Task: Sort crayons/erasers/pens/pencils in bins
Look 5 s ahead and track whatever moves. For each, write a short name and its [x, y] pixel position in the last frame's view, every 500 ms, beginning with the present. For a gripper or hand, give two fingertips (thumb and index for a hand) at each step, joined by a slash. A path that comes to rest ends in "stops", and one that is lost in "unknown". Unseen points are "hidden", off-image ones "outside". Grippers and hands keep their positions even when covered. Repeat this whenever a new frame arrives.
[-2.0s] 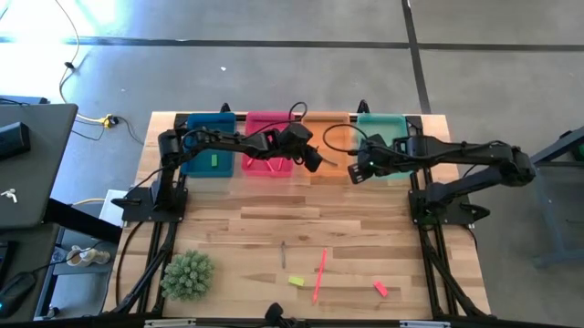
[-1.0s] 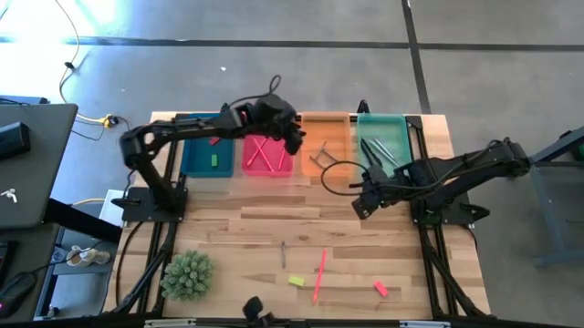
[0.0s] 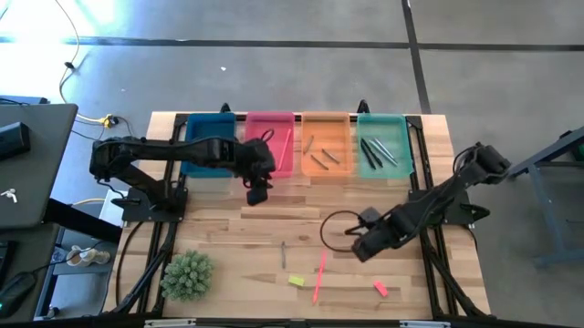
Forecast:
robot's left gripper: [271, 180]/[272, 187] [273, 179]/[275, 185] [273, 176]/[275, 182] [272, 174]/[275, 181] [268, 172]/[272, 178] [256, 164]/[259, 169] [254, 157]/[257, 163] [253, 156]/[256, 162] [242, 153]/[247, 160] [258, 158]/[263, 163] [277, 156]/[283, 159]
robot's right gripper: [367, 247]/[377, 240] [372, 275]/[383, 268] [381, 289]/[391, 282] [377, 293]/[387, 287] [381, 292]/[386, 289] [378, 291]/[381, 289] [360, 290]/[363, 288] [338, 270]/[340, 269] [318, 234]/[320, 233] [300, 201]/[302, 200] [293, 178]/[295, 175]

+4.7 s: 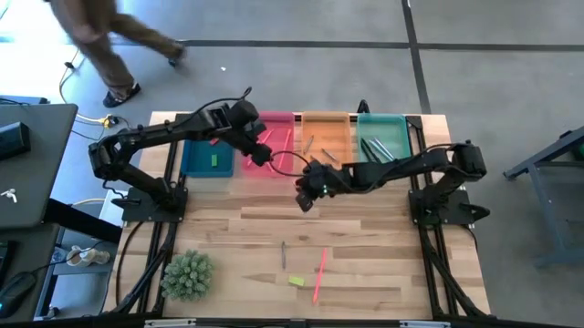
robot's left gripper: [267, 156]/[272, 161] [279, 155]/[285, 159] [287, 158]/[293, 162] [290, 159]/[295, 163] [293, 161]/[296, 162] [294, 161]/[294, 162] [280, 152]/[280, 152] [234, 135]/[234, 135] [219, 152]/[219, 152] [221, 159]/[222, 159] [216, 153]/[221, 154]
robot's right gripper: [297, 190]/[299, 188] [292, 170]/[294, 167] [291, 166]/[293, 163] [291, 165]/[293, 163] [291, 165]/[293, 163] [291, 166]/[293, 163] [290, 166]/[296, 157] [292, 161]/[299, 152] [292, 161]/[299, 152] [292, 162]/[298, 153] [295, 173]/[301, 164]

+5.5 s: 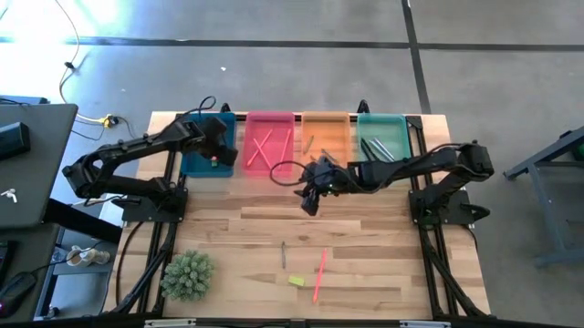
human hand: outside outside outside outside outside outside [246, 10]/[243, 15] [235, 46]/[234, 54] [231, 62]/[231, 69] [235, 63]/[235, 70] [239, 64]/[238, 71]
robot's left gripper: [218, 153]/[225, 156] [229, 145]/[235, 149] [237, 170]/[243, 175] [237, 197]/[243, 202] [233, 213]/[239, 218] [233, 212]/[239, 216] [234, 212]/[241, 217] stops
robot's right gripper: [294, 191]/[298, 181] [304, 206]/[305, 193] [312, 230]/[310, 216] [314, 237]/[309, 223] [314, 245]/[307, 233] [322, 260]/[313, 250] [326, 272]/[316, 264] [324, 279]/[315, 272] [325, 279]/[318, 274] [324, 276]/[323, 276] [330, 276]/[330, 276]

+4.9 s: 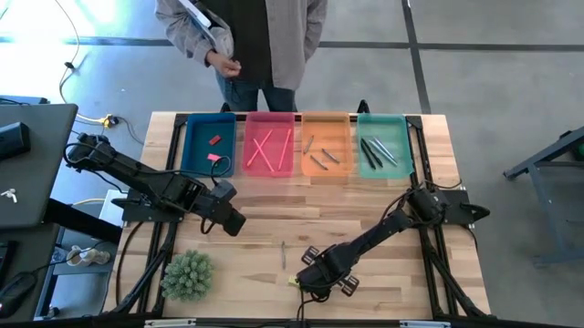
long pink pencil: hidden hidden [306, 250] [289, 222] [276, 180] [273, 135] [268, 140] [270, 145] [269, 151] [269, 156] [271, 156]
human hand: [239, 64]/[238, 71] [241, 65]/[240, 72] [242, 65]/[241, 73] [242, 66]/[241, 73] [242, 65]/[241, 73] [242, 65]/[241, 72] [242, 65]/[241, 72] [242, 65]/[241, 72] [232, 66]/[232, 73] [223, 67]/[224, 74] [221, 68]/[222, 76]
robot's left gripper: [234, 216]/[240, 221] [234, 214]/[240, 219] [233, 195]/[239, 200] [226, 167]/[232, 173] [219, 149]/[226, 155] [221, 144]/[228, 150] [237, 142]/[244, 148] [242, 143]/[249, 149] [242, 144]/[250, 150] [243, 148]/[250, 154] [236, 155]/[242, 161]
robot's right gripper: [329, 276]/[329, 276] [328, 276]/[328, 275] [315, 258]/[315, 258] [292, 224]/[292, 224] [270, 184]/[270, 184] [266, 140]/[266, 140] [268, 142]/[268, 142] [272, 148]/[273, 148] [275, 154]/[275, 154] [273, 153]/[276, 151] [267, 162]/[272, 158]

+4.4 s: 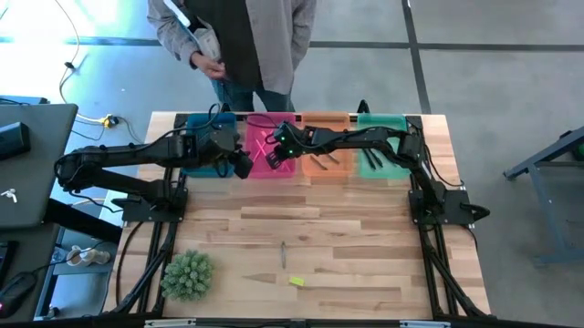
human hand: [224, 67]/[224, 74] [222, 68]/[222, 75] [220, 70]/[220, 77] [217, 71]/[217, 79] [211, 73]/[211, 80] [214, 75]/[213, 83] [213, 77]/[213, 85] [227, 72]/[226, 80] [271, 57]/[269, 65] [315, 43]/[312, 50] [367, 27]/[365, 35]
robot's left gripper: [243, 147]/[250, 153] [238, 154]/[244, 161] [231, 156]/[236, 162] [234, 166]/[239, 172] [237, 178]/[243, 183] [259, 198]/[264, 203] [272, 189]/[277, 194] [274, 197]/[281, 202] [272, 211]/[280, 216] [271, 230]/[280, 234] [273, 244]/[281, 247]
robot's right gripper: [274, 153]/[276, 152] [269, 160]/[273, 157] [261, 184]/[264, 179] [292, 213]/[295, 207] [310, 217]/[312, 210] [328, 208]/[329, 200] [346, 201]/[349, 193] [349, 198]/[352, 191] [349, 188]/[353, 182] [351, 180]/[355, 174] [352, 176]/[356, 170]

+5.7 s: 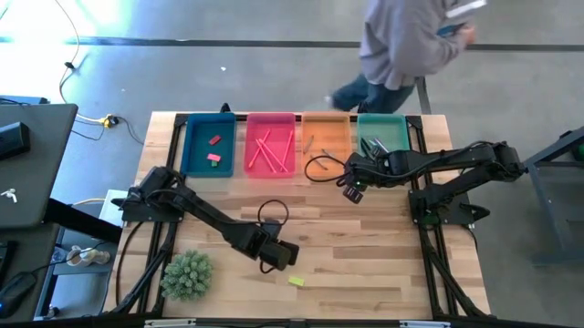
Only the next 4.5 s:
gray crayon: hidden hidden [283, 255] [286, 253] hidden hidden [331, 204] hidden hidden hidden
human hand: [474, 28]/[473, 36] [530, 37]/[527, 46] [547, 43]/[543, 50] [494, 39]/[489, 45] [418, 36]/[413, 42] [384, 38]/[380, 44] [368, 43]/[364, 50] [357, 51]/[353, 58] [347, 58]/[343, 65] [340, 58]/[337, 65]
robot's left gripper: [277, 248]/[285, 250] [279, 252]/[284, 254] [278, 253]/[278, 253] [282, 254]/[283, 254] [292, 251]/[292, 251] [318, 230]/[319, 230] [333, 193]/[333, 193] [336, 168]/[336, 169] [325, 142]/[325, 142] [318, 147]/[319, 148]
robot's right gripper: [351, 176]/[355, 170] [351, 176]/[355, 170] [351, 177]/[355, 171] [352, 177]/[356, 170] [357, 173]/[361, 166] [362, 169]/[366, 163] [362, 169]/[366, 162] [361, 163]/[366, 156] [362, 156]/[367, 151] [360, 150]/[367, 146]

